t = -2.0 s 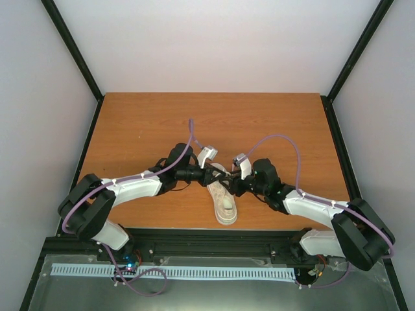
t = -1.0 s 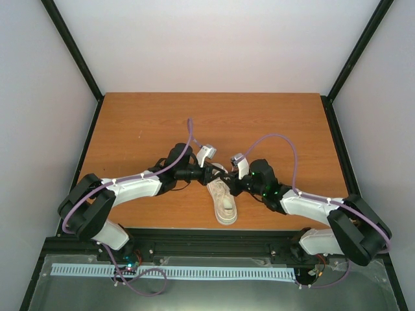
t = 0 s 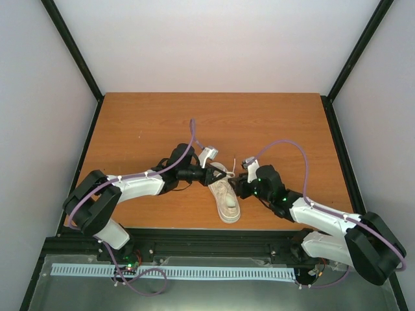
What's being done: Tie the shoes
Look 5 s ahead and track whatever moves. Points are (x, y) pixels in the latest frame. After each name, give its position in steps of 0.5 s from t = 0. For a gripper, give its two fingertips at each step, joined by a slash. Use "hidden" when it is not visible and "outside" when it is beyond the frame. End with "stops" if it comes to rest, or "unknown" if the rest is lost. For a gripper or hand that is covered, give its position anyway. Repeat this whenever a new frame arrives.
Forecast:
robot's left gripper: (225, 174)/(225, 174) (226, 172)/(226, 172) (225, 173)/(225, 174) (225, 174)/(225, 174) (224, 175)/(224, 175) (223, 172)/(223, 172) (224, 172)/(224, 172) (222, 170)/(224, 171) (213, 167)/(219, 172) (223, 175)/(226, 179) (226, 177)/(227, 179)
robot's right gripper: (229, 179)/(239, 175) (221, 176)/(234, 167) (215, 176)/(225, 166) (215, 178)/(221, 170) (214, 179)/(220, 172) (215, 185)/(221, 177) (216, 183)/(220, 178) (220, 178)/(220, 178) (222, 177)/(223, 177) (224, 174)/(225, 174) (226, 174)/(226, 174)

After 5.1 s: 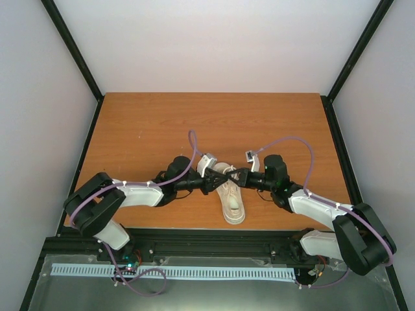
white shoelace: (229, 178) (229, 179) (230, 178) (230, 178) (230, 178) (228, 180) (226, 181) (224, 182) (222, 183) stops
robot's left gripper: (226, 178)/(228, 179) (229, 180)/(231, 183) (230, 180)/(232, 182) (231, 179)/(232, 180) (227, 179)/(227, 179) (221, 179)/(221, 180) (215, 183)/(215, 183) (208, 188)/(208, 189) (205, 187)/(205, 187) (199, 181)/(199, 181) (199, 181)/(199, 181)
robot's right gripper: (226, 174)/(226, 174) (226, 174)/(226, 174) (226, 173)/(226, 173) (226, 173)/(227, 173) (226, 173)/(226, 173) (224, 175)/(232, 176) (238, 168)/(253, 173) (234, 175)/(245, 180) (231, 176)/(237, 178) (226, 180)/(234, 178) (225, 185)/(231, 181)

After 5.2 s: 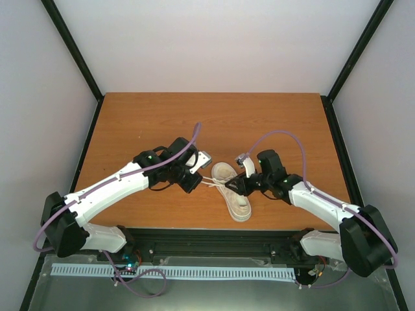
robot's left gripper: (199, 181)/(199, 181) (196, 178)/(196, 178) (195, 171)/(197, 173) (198, 180)/(209, 186) (193, 183)/(204, 187) (204, 175)/(213, 180) (229, 177)/(236, 184) (229, 181)/(231, 182) (227, 181)/(228, 181) (228, 182)/(228, 182) (214, 172)/(225, 184)
robot's right gripper: (226, 185)/(230, 182) (228, 180)/(228, 180) (228, 172)/(231, 170) (227, 172)/(241, 172) (225, 179)/(236, 179) (221, 178)/(230, 177) (240, 167)/(251, 170) (237, 175)/(248, 179) (225, 174)/(233, 176) (224, 176)/(226, 177) (232, 169)/(232, 169)

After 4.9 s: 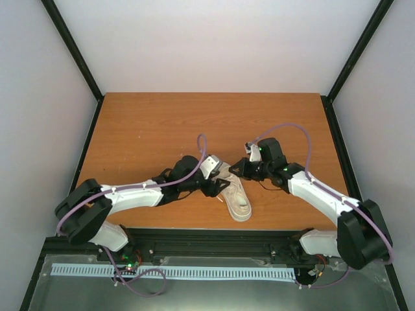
robot's left gripper: (219, 173)/(229, 183) (197, 176)/(209, 185) (199, 172)/(210, 181) (203, 174)/(213, 187) (206, 171)/(214, 181) (212, 174)/(215, 178) (211, 178)/(211, 179) (204, 197)/(204, 197) (198, 205)/(198, 205) (209, 199)/(210, 200) (213, 193)/(214, 194)
robot's right gripper: (230, 170)/(230, 170) (233, 171)/(233, 171) (232, 171)/(233, 171) (232, 171)/(232, 171) (232, 172)/(232, 172) (232, 172)/(232, 172) (241, 166)/(241, 166) (266, 164)/(266, 165) (277, 182)/(277, 182) (255, 190)/(255, 190) (237, 197)/(237, 197)

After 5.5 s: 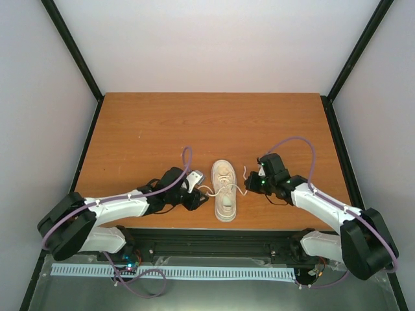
white shoelace: (226, 187) (226, 187) (227, 187) (223, 185) (218, 183) (213, 181) stops
robot's left gripper: (201, 194)/(208, 198) (203, 192)/(211, 202) (208, 192)/(213, 202) (212, 196)/(212, 197) (218, 191)/(218, 191) (219, 189)/(219, 190) (223, 187)/(223, 187) (223, 187)/(223, 187) (221, 186)/(223, 188) (197, 161)/(208, 171) (199, 158)/(208, 168)
robot's right gripper: (246, 183)/(246, 183) (247, 182)/(247, 182) (247, 182)/(247, 182) (248, 181)/(248, 181) (255, 160)/(255, 160) (230, 142)/(247, 144) (229, 184)/(237, 179) (221, 187)/(224, 183) (223, 185)/(223, 184) stops

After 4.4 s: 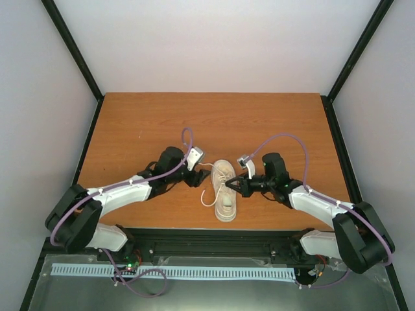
white shoelace: (213, 182) (213, 182) (214, 182) (214, 181) (218, 186) (223, 193) (226, 195) (228, 196) stops
robot's left gripper: (199, 163)/(210, 173) (199, 159)/(208, 169) (202, 161)/(206, 166) (201, 161)/(201, 162) (202, 180)/(202, 180) (241, 203)/(245, 207) (216, 179)/(223, 185) (217, 178)/(221, 185) (221, 179)/(223, 183) (221, 180)/(221, 180) (221, 179)/(221, 179)
robot's right gripper: (226, 184)/(226, 184) (225, 183)/(226, 183) (225, 183)/(226, 183) (226, 181)/(226, 180) (227, 176)/(228, 176) (227, 176)/(227, 176) (226, 176)/(226, 176) (224, 179)/(224, 179) (224, 180)/(224, 180) (223, 185)/(231, 180) (233, 198)/(239, 196)

